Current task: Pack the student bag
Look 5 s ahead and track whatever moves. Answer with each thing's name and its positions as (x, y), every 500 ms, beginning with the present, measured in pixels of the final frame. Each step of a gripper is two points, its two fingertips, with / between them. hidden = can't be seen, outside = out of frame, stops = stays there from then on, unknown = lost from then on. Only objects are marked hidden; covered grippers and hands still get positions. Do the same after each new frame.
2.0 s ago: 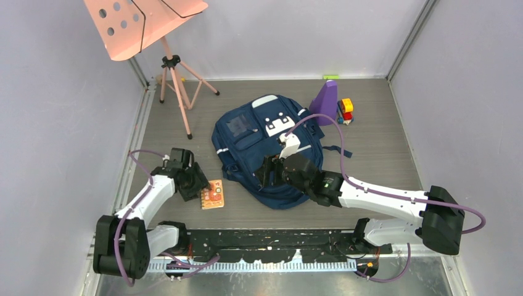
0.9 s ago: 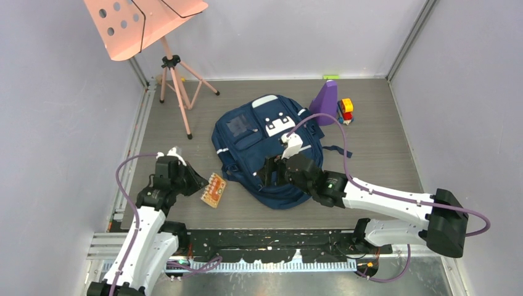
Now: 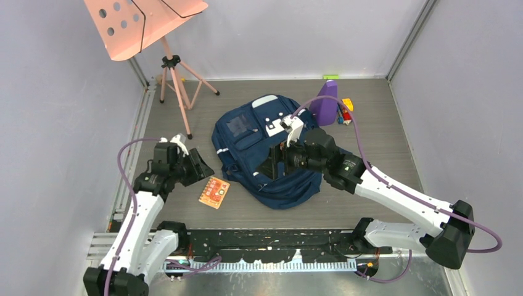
small orange spiral notebook: (214, 192) (214, 192) (218, 193) (225, 194) (229, 193) (226, 191) stops
robot's left gripper: (203, 176)/(213, 171) (198, 190)/(213, 182) (200, 194)/(215, 186) (209, 200)/(223, 195) (220, 199)/(220, 199) (215, 193)/(216, 193) (213, 182)/(213, 182) (207, 190)/(219, 185) (199, 192)/(219, 185) (205, 192)/(221, 187) (213, 193)/(221, 189)
robot's right gripper: (257, 169)/(273, 158) (252, 186)/(266, 177) (248, 190)/(262, 180) (247, 191)/(261, 181) (247, 189)/(260, 180) (249, 184)/(264, 174) (250, 177)/(266, 169) (251, 175)/(268, 168) (232, 203)/(248, 197) (231, 202)/(245, 202) (227, 192)/(236, 194)

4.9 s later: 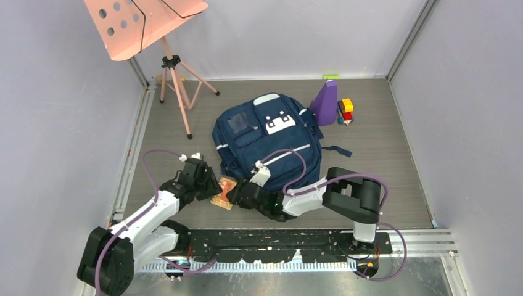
small orange spiral notebook: (225, 193) (225, 190) (226, 188) (227, 189) (229, 191) (233, 192) (237, 192) (263, 162) (310, 141) (335, 144) (332, 150)
robot's left gripper: (213, 193)/(221, 189) (215, 189)/(216, 189) (216, 190)/(217, 189) (216, 189)/(217, 189) (219, 189)/(220, 189) (224, 189)/(225, 189) (223, 186)/(226, 186) (226, 164)/(242, 167) (256, 159)/(272, 170) (265, 150)/(282, 165) (264, 143)/(274, 151)
robot's right gripper: (228, 194)/(237, 196) (228, 188)/(236, 190) (230, 190)/(244, 191) (236, 184)/(249, 175) (233, 188)/(241, 177) (235, 192)/(243, 182) (237, 189)/(237, 189) (257, 159)/(258, 158) (325, 134)/(326, 134) (340, 144)/(342, 144) (339, 147)/(340, 147)

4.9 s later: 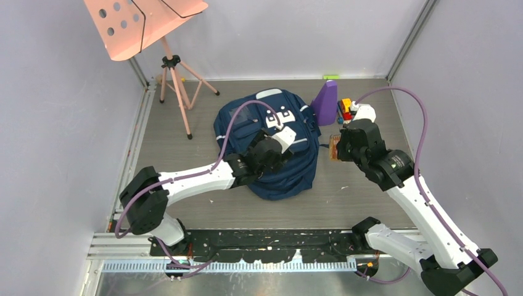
small orange spiral notebook: (335, 147) (322, 157) (307, 156) (298, 155) (295, 154) (294, 152) (294, 152) (294, 151) (291, 148) (290, 146) hidden
robot's left gripper: (261, 143)/(278, 155) (271, 146)/(271, 146) (277, 148)/(278, 148) (282, 151)/(282, 152) (284, 153)/(285, 154) (285, 153)/(286, 153) (283, 153)/(284, 153) (283, 153)/(283, 154) (282, 154)/(283, 154) (284, 158)/(293, 164) (262, 157)/(279, 162)
robot's right gripper: (339, 146)/(341, 146) (328, 155)/(329, 156) (306, 156)/(307, 157) (305, 154)/(305, 155) (297, 150)/(297, 150) (290, 139)/(295, 145) (304, 147)/(310, 154) (300, 152)/(304, 154) (294, 147)/(295, 147) (306, 154)/(313, 158) (311, 169)/(321, 173)

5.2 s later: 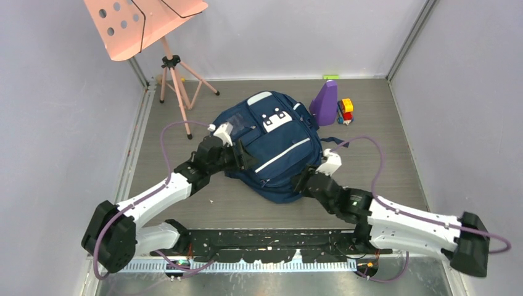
robot's right gripper: (292, 178)/(302, 180) (259, 180)/(268, 181) (258, 183)/(266, 183) (260, 182)/(268, 183) (264, 181)/(270, 182) (280, 177)/(282, 178) (261, 179)/(271, 180) (256, 179)/(268, 180) (272, 182)/(278, 182) (282, 175)/(295, 174) (270, 180)/(282, 173)

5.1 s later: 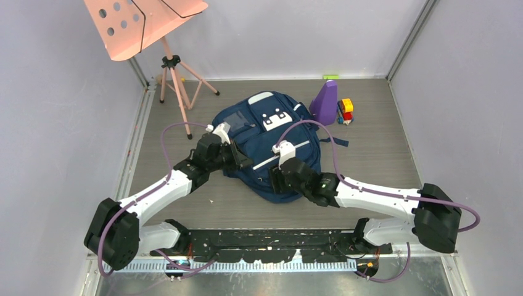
navy blue backpack: (267, 145) (266, 145) (266, 144) (265, 144) (262, 145) (260, 146) (257, 146) (256, 147) (253, 150) (249, 154) (242, 157)
robot's left gripper: (250, 161)/(252, 161) (249, 161)/(251, 161) (248, 160)/(249, 160) (243, 157)/(245, 157) (233, 158)/(235, 157) (230, 155)/(243, 157) (267, 159)/(278, 173) (279, 160)/(284, 165) (278, 162)/(278, 163) (259, 170)/(260, 170) (246, 176)/(247, 176)
robot's right gripper: (269, 181)/(281, 175) (267, 182)/(275, 177) (266, 179)/(267, 178) (268, 177)/(268, 177) (292, 169)/(292, 169) (295, 168)/(295, 168) (295, 168)/(296, 168) (295, 168)/(295, 168) (300, 164)/(300, 164) (295, 161)/(295, 161) (282, 162)/(282, 162)

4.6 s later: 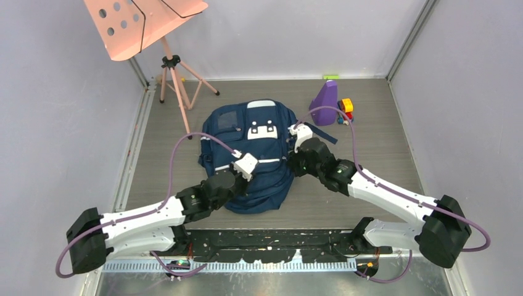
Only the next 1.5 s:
robot's left gripper: (253, 173)/(254, 173) (239, 175)/(249, 182) (227, 158)/(249, 168) (176, 140)/(200, 134)
robot's right gripper: (290, 162)/(290, 162) (283, 159)/(290, 156) (299, 148)/(320, 144) (344, 134)/(366, 141)

